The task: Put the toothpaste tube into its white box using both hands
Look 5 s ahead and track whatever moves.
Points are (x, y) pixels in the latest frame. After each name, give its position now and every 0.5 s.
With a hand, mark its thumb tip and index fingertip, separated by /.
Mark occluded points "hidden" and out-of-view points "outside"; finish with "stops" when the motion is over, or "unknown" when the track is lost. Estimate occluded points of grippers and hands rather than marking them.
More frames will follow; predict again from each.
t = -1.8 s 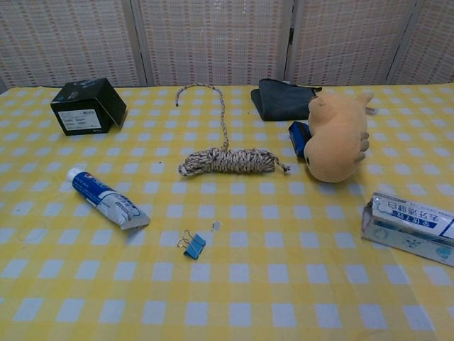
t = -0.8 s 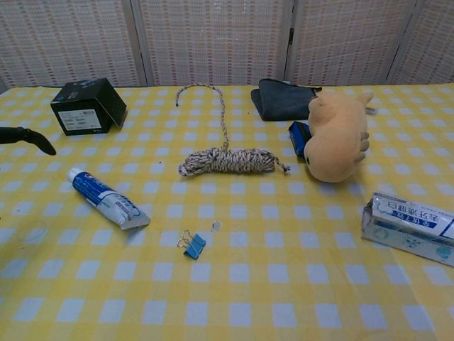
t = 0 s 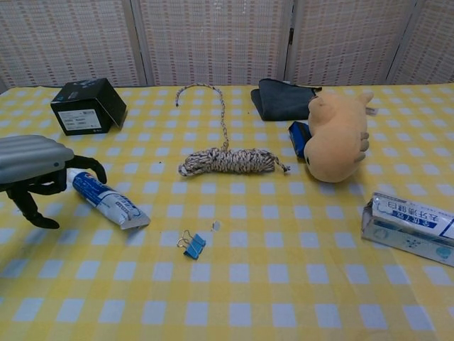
blue and white toothpaste tube: (108, 200) (108, 200) (106, 201) (107, 204) (120, 190) (123, 176) (104, 176) (83, 184) (74, 189) (71, 182) (70, 144)
white Crest toothpaste box: (436, 234) (436, 234) (436, 234) (436, 234) (436, 234) (436, 234) (436, 234) (436, 234) (435, 237) (430, 221) (413, 162)
left robot hand: (58, 227)/(104, 183) (87, 231)/(126, 194) (102, 229)/(132, 201) (112, 227)/(129, 206) (118, 201)/(130, 171) (111, 174)/(121, 135) (86, 168)/(102, 127) (63, 178)/(86, 140) (55, 184)/(79, 147) (52, 177)/(74, 139) (45, 139)/(68, 99)
right robot hand: outside outside outside outside outside outside outside outside outside (453, 232)/(448, 189) (443, 189)/(434, 145)

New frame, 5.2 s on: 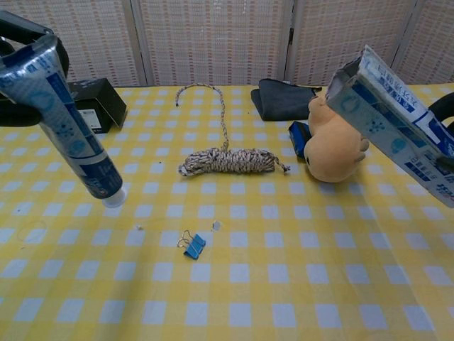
blue and white toothpaste tube: (70, 124) (85, 60) (118, 20) (134, 7) (160, 6) (165, 5) (165, 6) (170, 5) hidden hidden hidden
white Crest toothpaste box: (404, 131) (346, 133) (307, 134) (282, 136) (251, 135) (227, 132) (217, 125) (212, 122) (213, 102) (232, 71) (227, 68)
right robot hand: (436, 161)/(425, 116) (376, 169)/(368, 122) (338, 175)/(331, 127) (312, 179)/(307, 131) (281, 177)/(276, 130) (257, 175)/(254, 129) (250, 170)/(247, 124) (243, 166)/(241, 121) (244, 152)/(244, 105) (261, 126)/(262, 78) (258, 122)/(261, 74)

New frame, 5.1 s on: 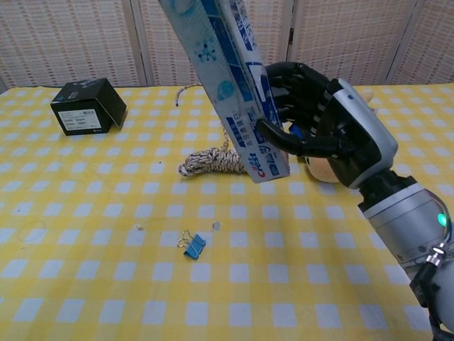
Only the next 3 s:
white Crest toothpaste box: (226, 68) (233, 97) (287, 113) (340, 171) (344, 207) (345, 219) (345, 220)
left robot hand: outside outside outside (27, 77)/(32, 1) (37, 99)/(45, 8) (30, 92)/(29, 0) outside
right robot hand: (257, 123)/(260, 74) (267, 130)/(267, 78) (318, 145)/(312, 92) (359, 193)/(347, 149) (360, 224)/(344, 180) (368, 228)/(346, 159) (448, 151)/(427, 95)

